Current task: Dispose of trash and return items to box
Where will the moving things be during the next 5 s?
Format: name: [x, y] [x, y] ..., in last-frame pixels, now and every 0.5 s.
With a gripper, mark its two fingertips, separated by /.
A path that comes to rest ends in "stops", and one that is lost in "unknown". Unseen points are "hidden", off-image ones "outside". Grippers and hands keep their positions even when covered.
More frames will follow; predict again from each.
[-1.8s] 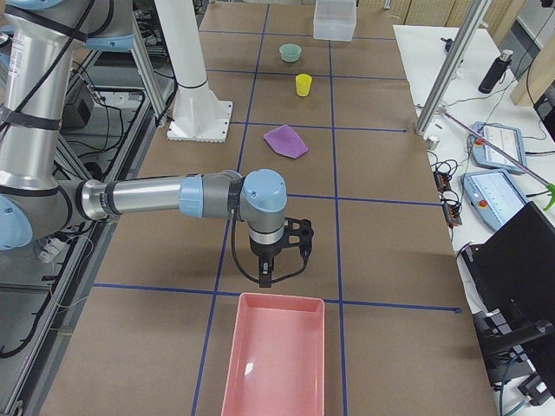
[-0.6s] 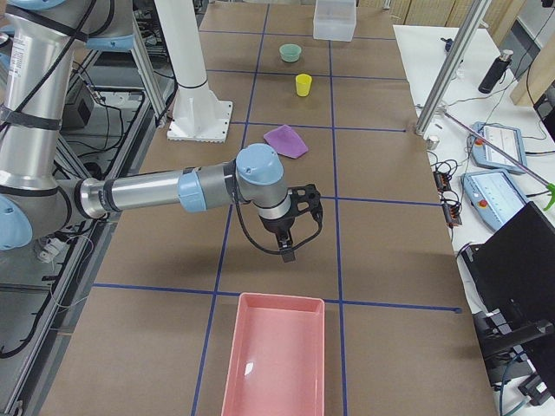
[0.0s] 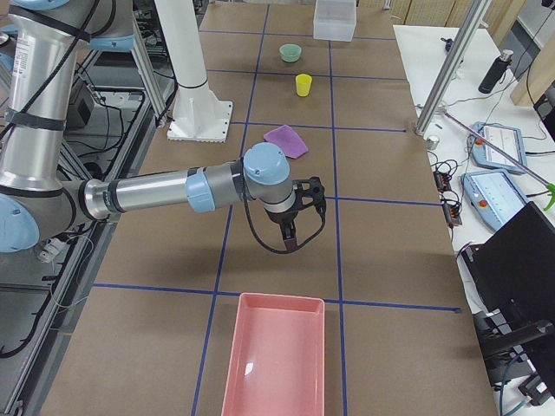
mint green bowl: [290, 53] [290, 53] [291, 53] [292, 53] [293, 54] [298, 40] [310, 26] [327, 13] [334, 13] [333, 24] [333, 28]
robot's left gripper: outside [301, 12]/[299, 18] [297, 33]/[294, 40] [295, 44]/[292, 49] [295, 50]/[294, 50] [298, 40]/[298, 40] [310, 18]/[310, 18] [329, 5]/[329, 5] [336, 6]/[336, 6] [333, 21]/[333, 21] [334, 21]/[332, 25]
robot's right gripper: [288, 214]/[294, 242] [299, 199]/[300, 225] stops

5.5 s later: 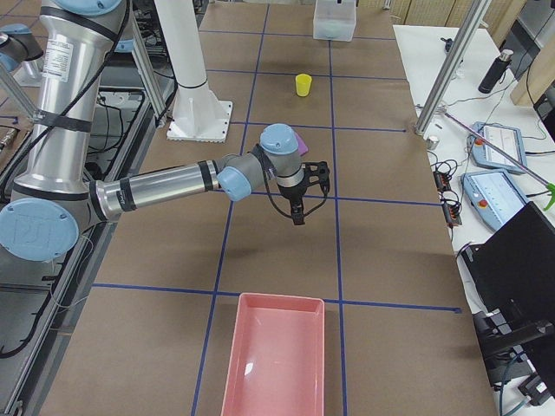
yellow cup: [304, 85] [304, 85] [304, 85] [304, 85] [304, 85] [304, 84] [307, 76] [318, 44] [330, 13] [334, 5] [335, 6]
robot's left gripper: outside/[338, 5] [335, 6]/[335, 14] [316, 40]/[317, 48] [304, 61]/[304, 70] [303, 69]/[302, 78] [303, 81]/[303, 84] [305, 76]/[305, 76] [319, 43]/[319, 43] [329, 7]/[329, 7] outside outside

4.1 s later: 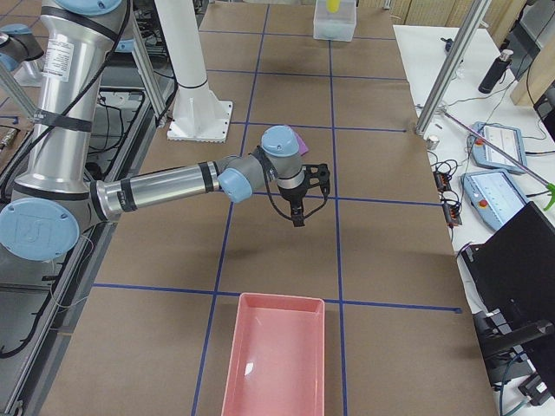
yellow cup: [333, 3] [334, 5] [335, 7] [335, 11] stops
robot's left gripper: outside/[332, 0] outside [335, 2]/[335, 2] [333, 9]/[333, 10] [337, 4]/[334, 10] outside outside/[333, 1] outside/[324, 3] outside/[310, 2] stops
robot's right gripper: [300, 200]/[301, 225] [300, 199]/[302, 223] [300, 199]/[302, 223] [300, 198]/[303, 222] [300, 198]/[303, 222] [300, 198]/[303, 222] [305, 187]/[306, 211] [310, 150]/[309, 172] [297, 118]/[294, 135] [293, 112]/[289, 126] [288, 120]/[284, 132]

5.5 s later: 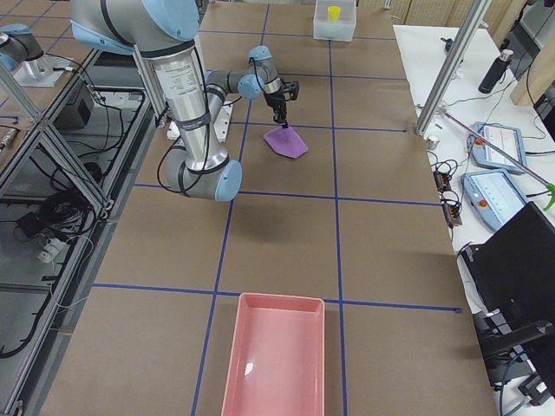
purple cloth: [285, 141] [302, 155] [319, 168] [319, 205] [301, 262] [284, 319] [279, 341] [279, 351] [279, 360] stops
robot's left gripper: outside/[306, 1] outside/[305, 2] outside/[300, 3] outside/[298, 3] outside/[298, 3] outside/[298, 3] outside/[298, 3] outside/[294, 4] outside/[291, 0] outside outside
robot's right gripper: [286, 127]/[285, 129] [298, 124]/[298, 124] [323, 141]/[323, 142] [328, 192]/[328, 193] [303, 265]/[303, 266] [283, 324]/[283, 325] [280, 343]/[282, 353] [295, 299]/[301, 332] [311, 248]/[315, 279] [301, 243]/[303, 271] [285, 258]/[287, 285]

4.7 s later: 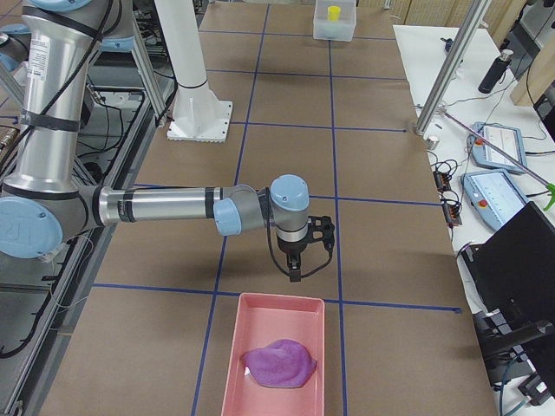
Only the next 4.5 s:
robot's right gripper: [292, 251]/[295, 278] [284, 257]/[286, 284] [275, 240]/[280, 266] [273, 235]/[278, 262] [272, 230]/[277, 256] [273, 229]/[278, 256] [272, 238]/[277, 265] [272, 247]/[276, 273] [274, 243]/[278, 269] [274, 240]/[278, 267]

